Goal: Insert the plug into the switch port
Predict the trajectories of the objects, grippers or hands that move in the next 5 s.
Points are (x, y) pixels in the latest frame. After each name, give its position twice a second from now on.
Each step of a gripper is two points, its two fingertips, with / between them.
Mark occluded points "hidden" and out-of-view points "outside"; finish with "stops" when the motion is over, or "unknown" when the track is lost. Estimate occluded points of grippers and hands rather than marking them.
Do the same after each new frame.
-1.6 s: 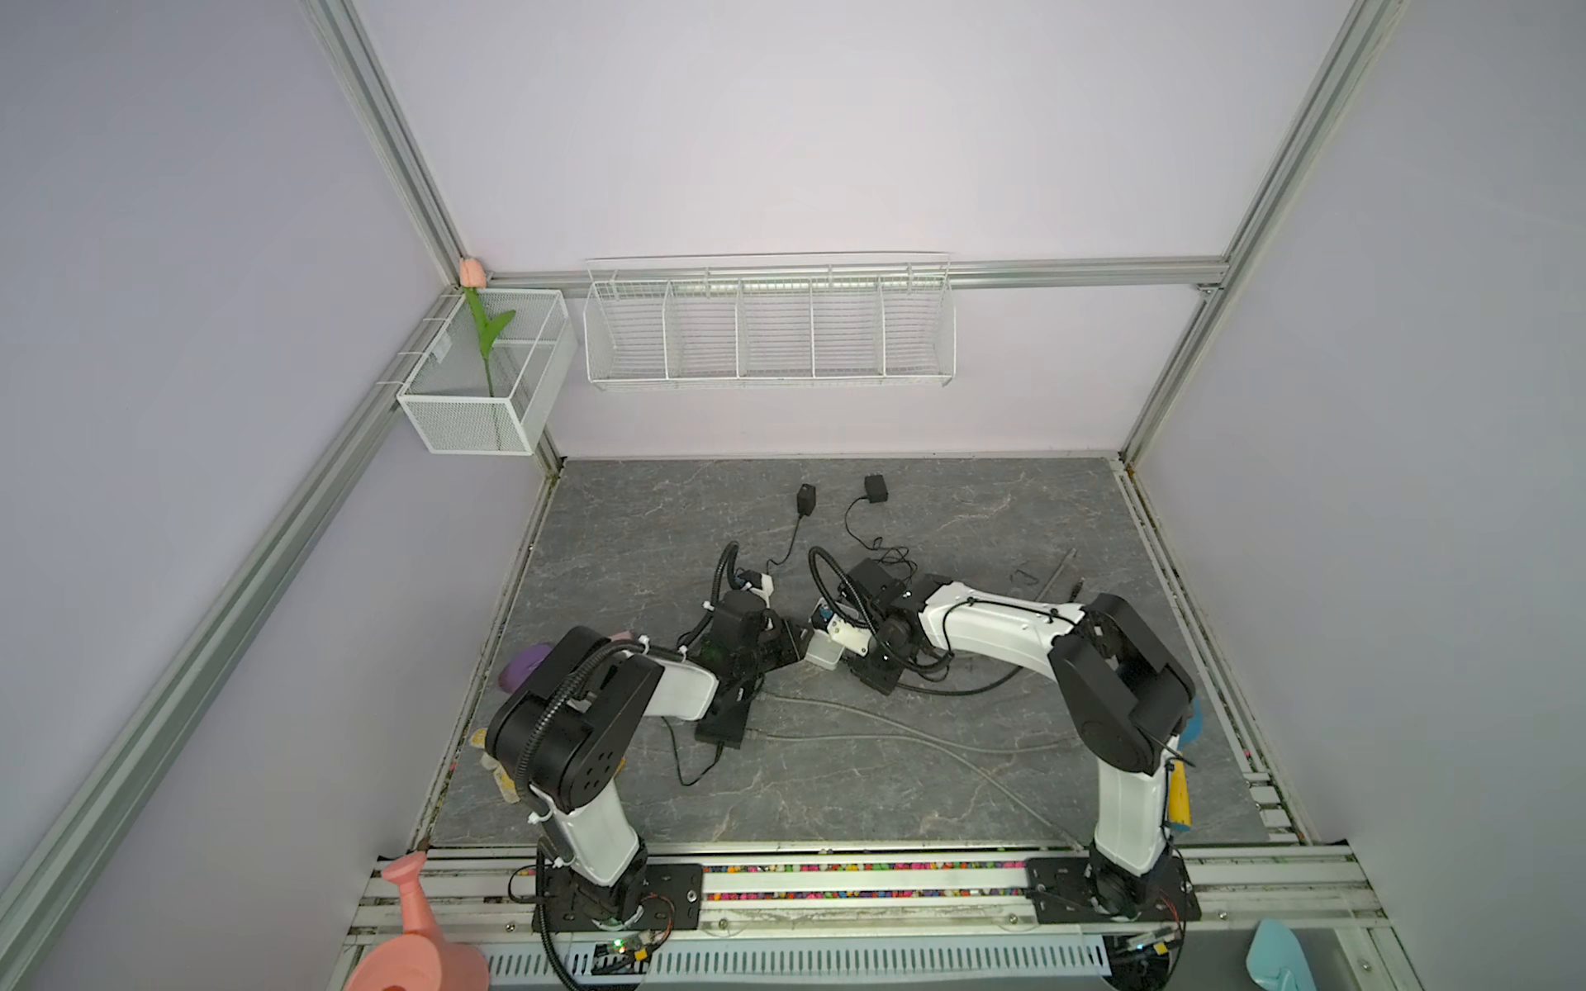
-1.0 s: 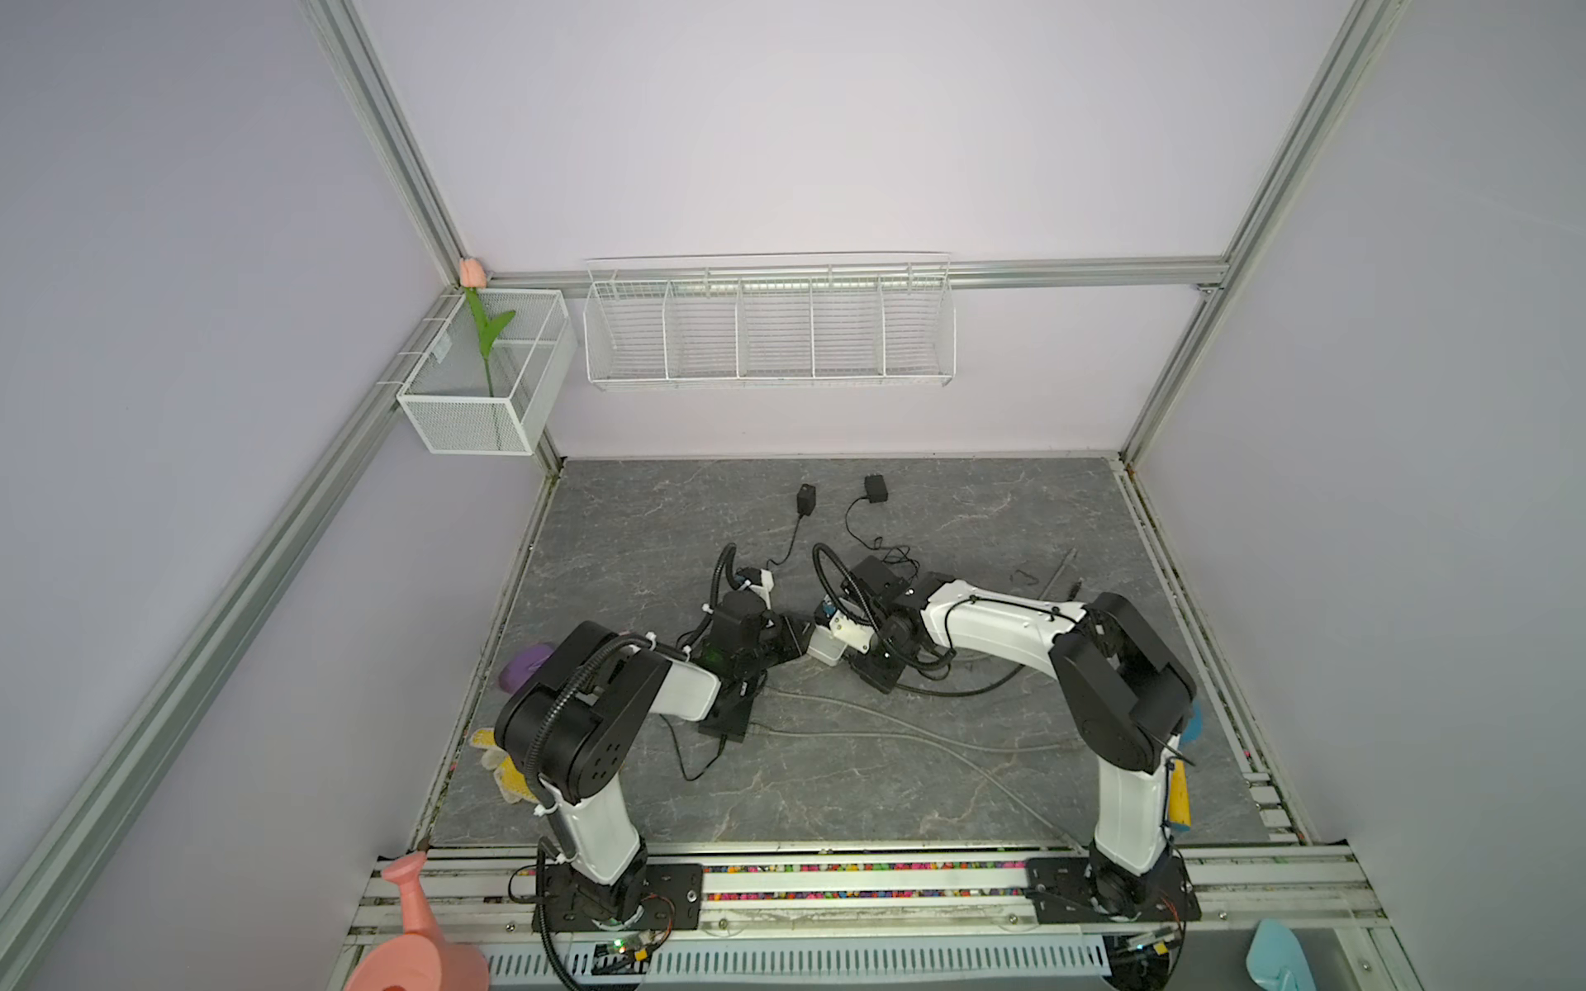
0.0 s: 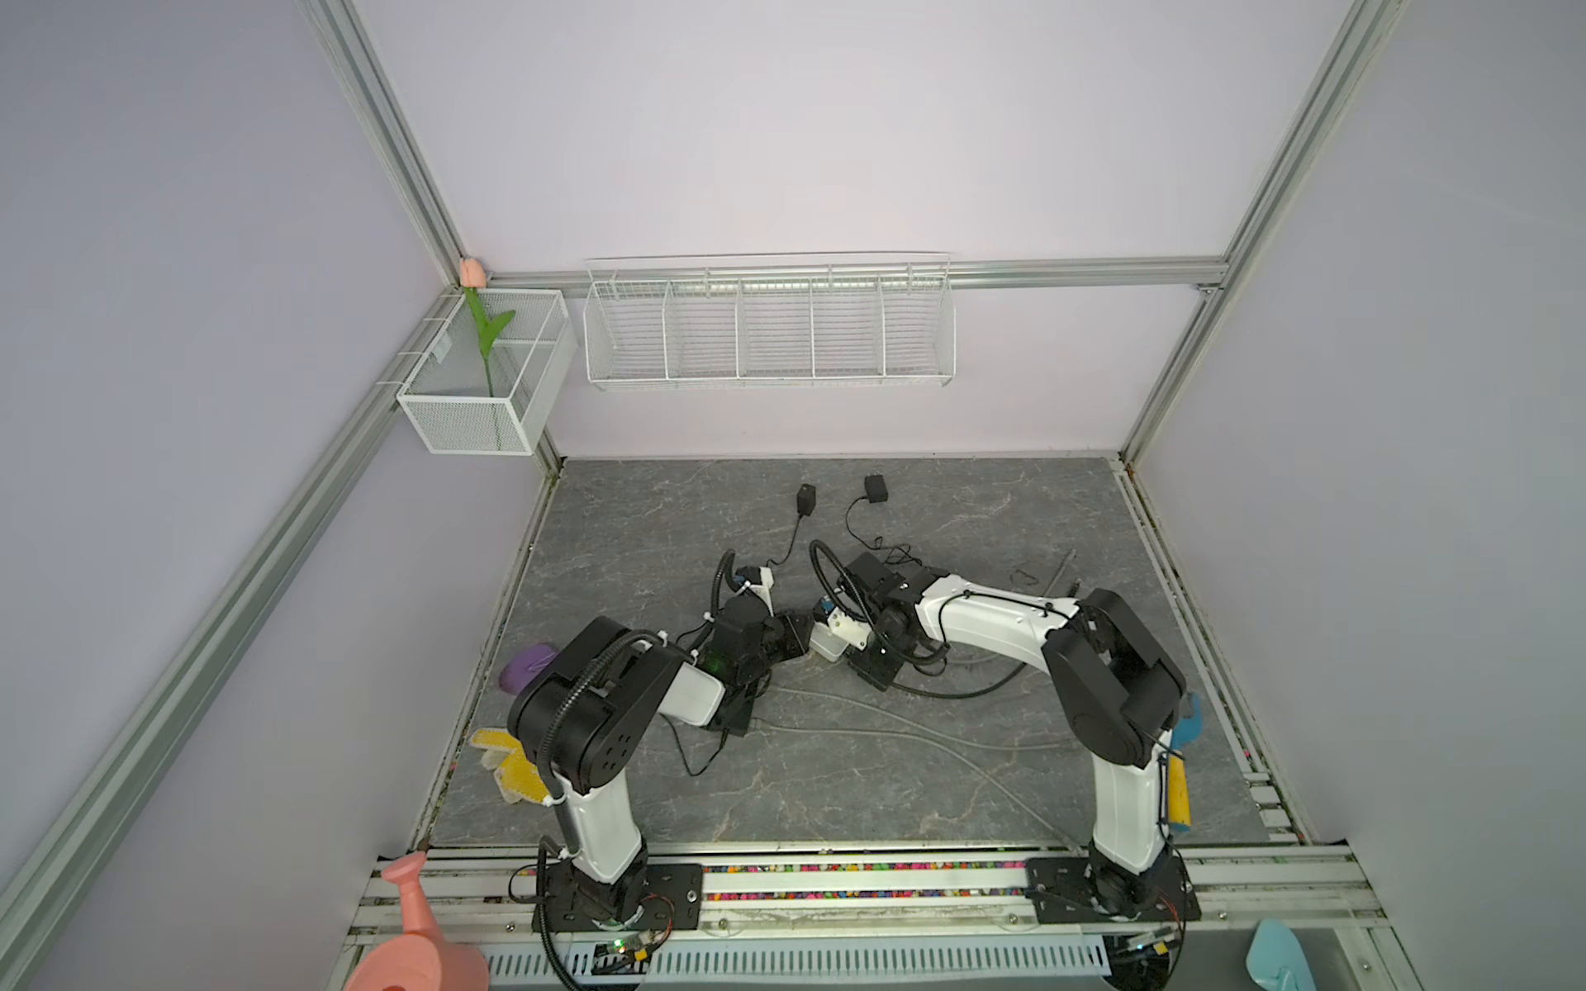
black ethernet cable with plug: (989, 684) (990, 684) (991, 684) (993, 684) (994, 684) (994, 684) (993, 681) (992, 665) (982, 650) stops
robot's left gripper: (810, 623)/(818, 621) (809, 631)/(816, 629) (810, 630)/(816, 628) (813, 626)/(819, 625) (813, 626)/(819, 624) (814, 624)/(820, 623) (812, 627)/(819, 625) (811, 638)/(818, 636) (801, 664)/(812, 662) (758, 643)/(773, 641) (705, 663)/(735, 655)
robot's right gripper: (863, 672)/(864, 670) (865, 670)/(866, 668) (865, 670)/(866, 668) (864, 669)/(865, 667) (864, 669)/(865, 667) (864, 669)/(865, 667) (865, 668)/(866, 666) (872, 659)/(874, 653) (857, 631)/(862, 620) (867, 646)/(874, 634) (892, 650)/(906, 635)

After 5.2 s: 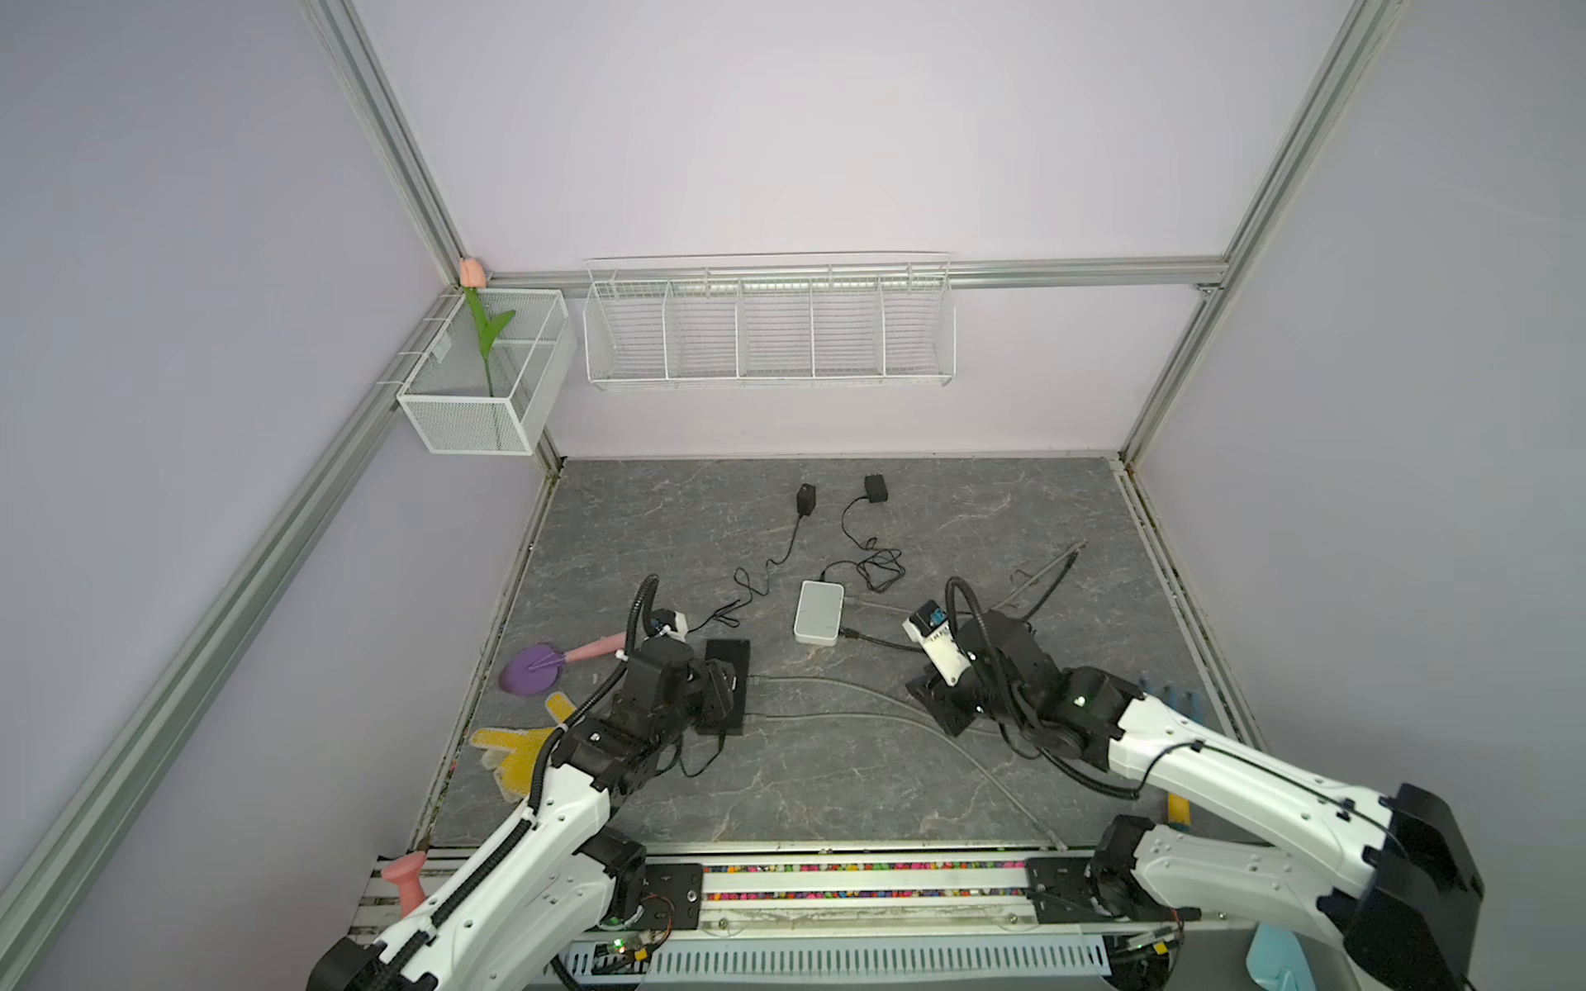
robot's left gripper: (700, 678)/(730, 670) (697, 690)/(727, 681) (694, 695)/(725, 685) (695, 696)/(726, 687) (698, 696)/(728, 687) (699, 692)/(730, 683) (699, 677)/(730, 668) (691, 652)/(725, 643) (670, 611)/(709, 603) (645, 597)/(688, 589) (601, 609)/(647, 598)
robot's right gripper: (908, 686)/(926, 670) (918, 781)/(937, 769) (926, 762)/(950, 755) (943, 720)/(967, 717) (922, 676)/(946, 672) (930, 672)/(954, 667) (939, 666)/(964, 661) (953, 640)/(980, 634) (980, 611)/(1009, 604) (1029, 591)/(1062, 587) (1082, 612)/(1119, 611)

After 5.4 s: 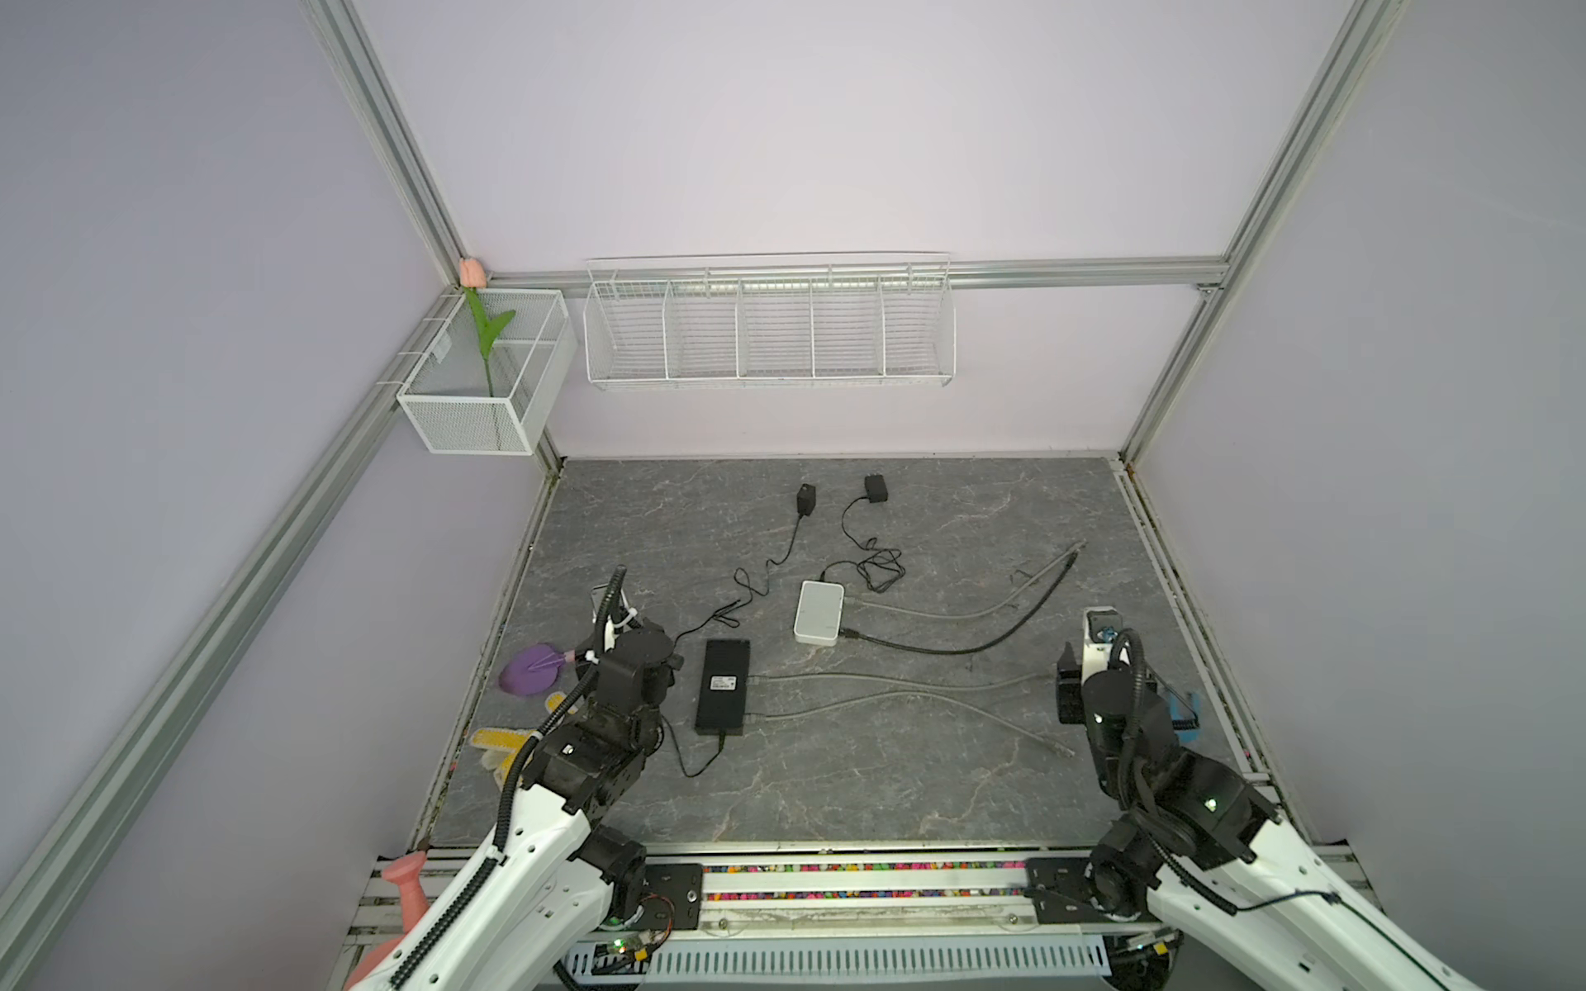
robot's left gripper: (598, 635)/(644, 623) (593, 646)/(643, 634) (582, 660)/(645, 643) (565, 666)/(636, 642) (570, 669)/(642, 646) (571, 673)/(644, 651) (580, 667)/(652, 648) (578, 658)/(650, 638) (569, 669)/(642, 645) (559, 676)/(632, 648) (556, 677)/(629, 648)
robot's right gripper: (1069, 645)/(1111, 644) (1067, 652)/(1126, 655) (1077, 653)/(1147, 664) (1058, 661)/(1124, 662) (1057, 655)/(1121, 658) (1059, 655)/(1124, 659) (1052, 658)/(1116, 657) (1056, 655)/(1121, 656) (1062, 653)/(1127, 657) (1059, 652)/(1125, 654) (1053, 647)/(1118, 647)

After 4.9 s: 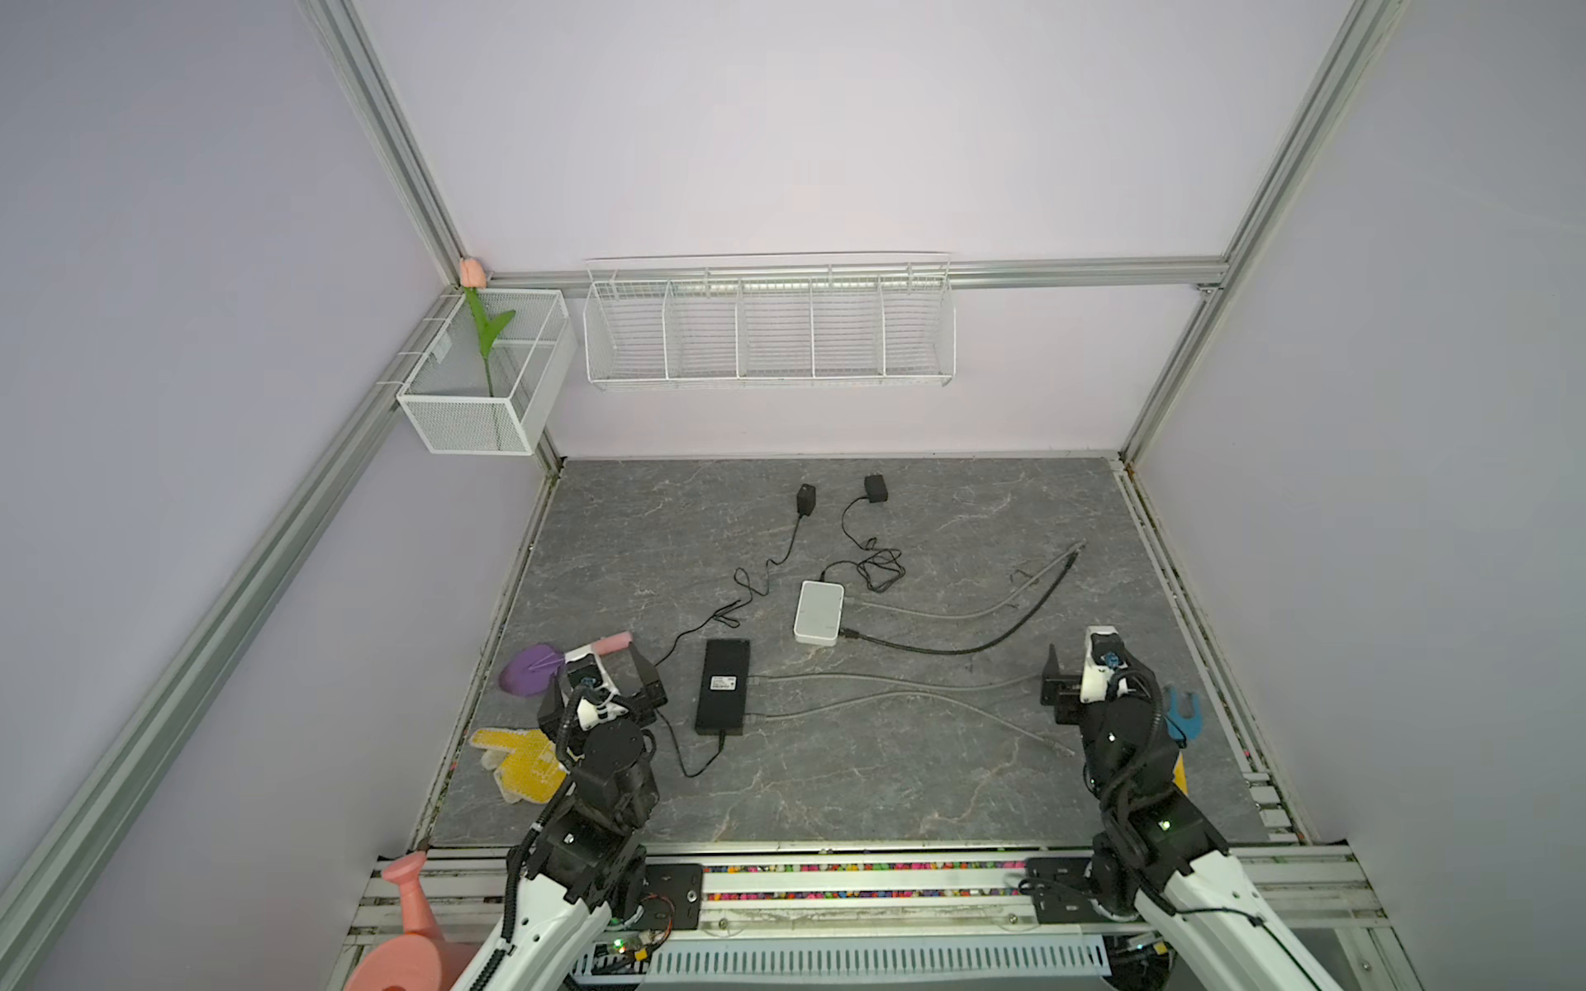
robot's left gripper: (556, 676)/(629, 648) (554, 676)/(627, 646) (550, 672)/(623, 639) (550, 668)/(623, 635) (545, 664)/(616, 629) (541, 661)/(612, 626) (549, 656)/(618, 624) (560, 652)/(628, 624) (552, 652)/(618, 620) (559, 650)/(623, 619) (565, 640)/(630, 613)
robot's right gripper: (1053, 648)/(1118, 648) (1052, 644)/(1117, 644) (1051, 634)/(1116, 634) (1051, 627)/(1116, 628) (1053, 621)/(1117, 623) (1036, 627)/(1097, 627) (1036, 616)/(1097, 617) (1039, 610)/(1099, 612) (1057, 609)/(1118, 617) (1068, 608)/(1127, 620) (1049, 607)/(1107, 612)

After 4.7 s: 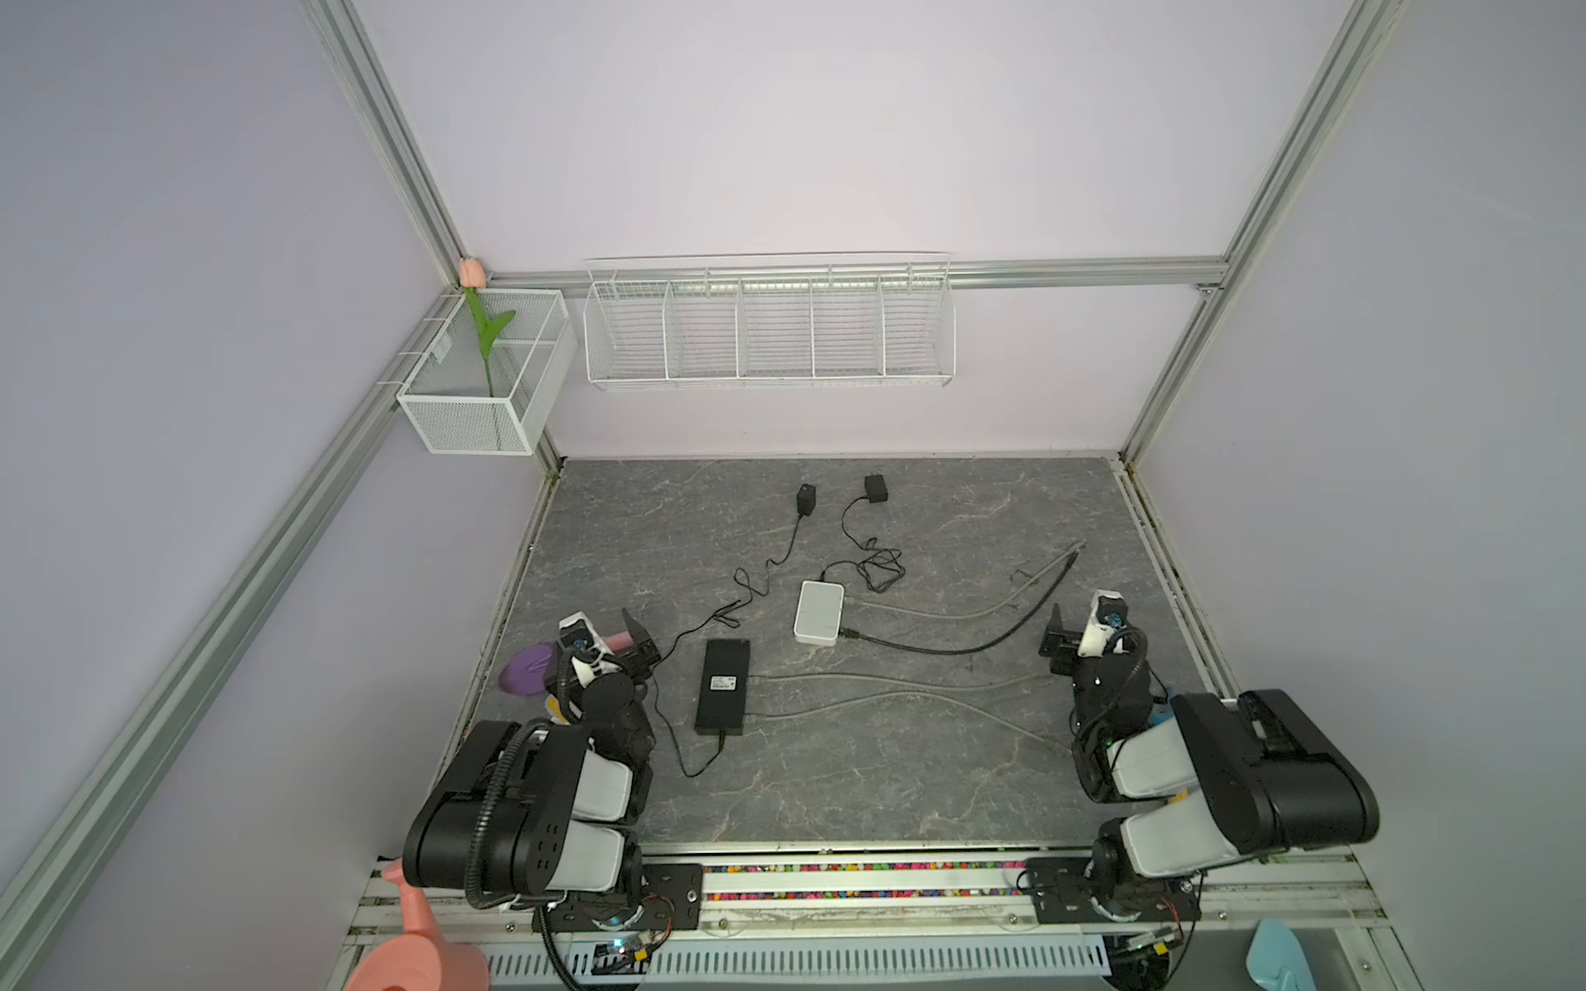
robot's left gripper: (559, 644)/(623, 614) (568, 638)/(633, 612) (581, 629)/(647, 609) (606, 618)/(672, 608) (609, 611)/(674, 603) (605, 606)/(670, 597) (600, 591)/(664, 580) (587, 594)/(649, 578) stops
robot's right gripper: (1058, 607)/(1116, 616) (1045, 607)/(1104, 611) (1035, 605)/(1092, 606) (1033, 600)/(1090, 600) (1037, 583)/(1093, 584) (1034, 594)/(1090, 594) (1034, 594)/(1089, 594) (1035, 593)/(1090, 595) (1045, 592)/(1100, 597) (1034, 591)/(1088, 593) (1034, 591)/(1088, 593)

